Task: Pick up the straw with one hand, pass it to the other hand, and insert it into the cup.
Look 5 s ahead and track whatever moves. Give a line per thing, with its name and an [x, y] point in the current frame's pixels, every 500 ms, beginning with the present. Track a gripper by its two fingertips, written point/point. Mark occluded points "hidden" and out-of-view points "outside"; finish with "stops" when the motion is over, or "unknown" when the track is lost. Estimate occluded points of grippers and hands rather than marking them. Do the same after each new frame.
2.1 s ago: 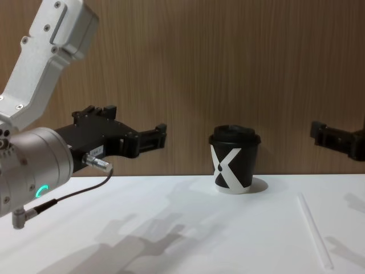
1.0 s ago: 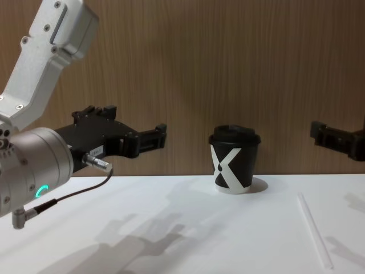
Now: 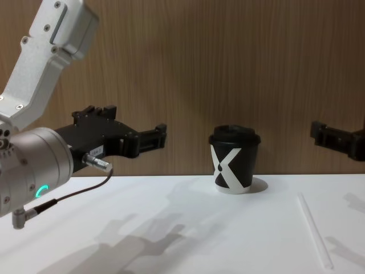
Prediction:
right gripper: [315, 130]/[364, 121] [311, 157]/[360, 145] [307, 184]/[356, 169] [304, 203]/[352, 193] [303, 217]/[350, 207] [304, 237]/[349, 219] [308, 253]/[351, 234] [307, 258]/[350, 240] [307, 259]/[350, 242] [308, 259]/[347, 244] [309, 259]/[345, 245]

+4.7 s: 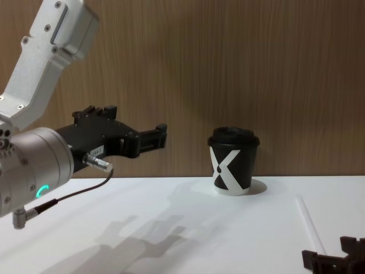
white straw: [314, 229] [314, 229] [314, 229] [314, 229] [313, 229] [312, 229] [303, 227] [290, 227] [282, 229] [274, 211] [266, 162]
right gripper: [308, 259]/[346, 244] [309, 259]/[344, 245] [311, 258]/[342, 246] [313, 258]/[340, 247] [316, 257]/[338, 248] [318, 257]/[336, 249] [321, 256]/[334, 251] [324, 256]/[333, 252] [326, 256]/[332, 253] [326, 239]/[331, 237] [326, 197]/[330, 194]

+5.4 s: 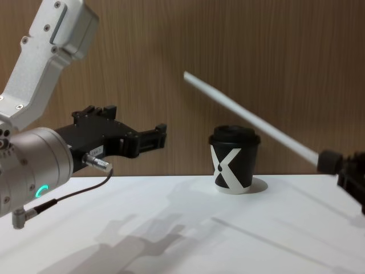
white straw: [259, 122] [260, 53] [264, 26] [265, 20] [265, 16] stops
left gripper: [162, 134]/[111, 113] [162, 134]/[111, 113] [162, 134]/[111, 113] [168, 117]/[119, 100] [179, 94]/[133, 87] [196, 57]/[155, 71] [213, 16]/[179, 47] [225, 0]/[196, 19] [232, 0]/[208, 5] [235, 0]/[218, 0] [231, 0]/[223, 0]
right gripper: [325, 163]/[330, 160] [336, 107]/[340, 103] [338, 83]/[342, 79] [337, 77]/[341, 73] [337, 73]/[341, 69] stops

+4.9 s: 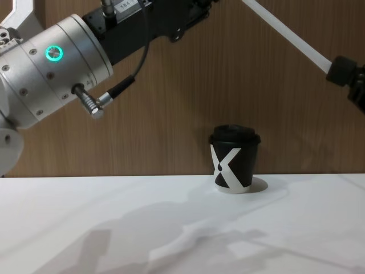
white straw: [265, 15] [265, 15] [265, 15] [269, 11] [262, 22] [253, 33] [243, 42] [236, 51] [239, 57] [238, 63] [240, 63]
left gripper: [232, 0]/[222, 0] [227, 0]/[224, 0] [226, 0]/[224, 0] [226, 0]/[224, 0] [225, 0]/[221, 0] [223, 0]/[218, 0] [227, 5]/[221, 5] [234, 13]/[228, 13] [241, 25]/[234, 26] [241, 36]/[234, 35] [243, 36]/[236, 36]
right gripper: [337, 72]/[341, 68] [337, 72]/[341, 68] [336, 72]/[341, 67] [323, 78]/[342, 58] [318, 84]/[346, 54] [315, 89]/[349, 51] stops

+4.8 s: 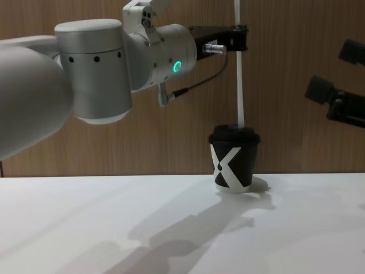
white straw: [240, 64] [241, 60] [241, 59] [240, 60] [240, 60] [242, 63] [243, 66] [242, 69] [240, 75] [243, 108] [246, 131]
left gripper: [242, 38]/[236, 38] [244, 34]/[237, 33] [244, 32]/[237, 32] [243, 33]/[236, 32] [242, 34]/[236, 33] [246, 36]/[239, 35] [246, 41]/[240, 40] [246, 43]/[239, 42] [244, 49]/[237, 48] [251, 51]/[231, 49] [259, 52]/[223, 50]

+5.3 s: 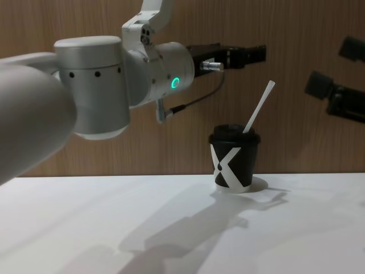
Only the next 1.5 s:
left gripper: [262, 54]/[217, 50] [254, 54]/[207, 49] [254, 52]/[208, 47] [253, 48]/[206, 43]
right gripper: [314, 84]/[348, 48] [311, 37]/[348, 18] [303, 8]/[344, 7] [293, 4]/[342, 13]

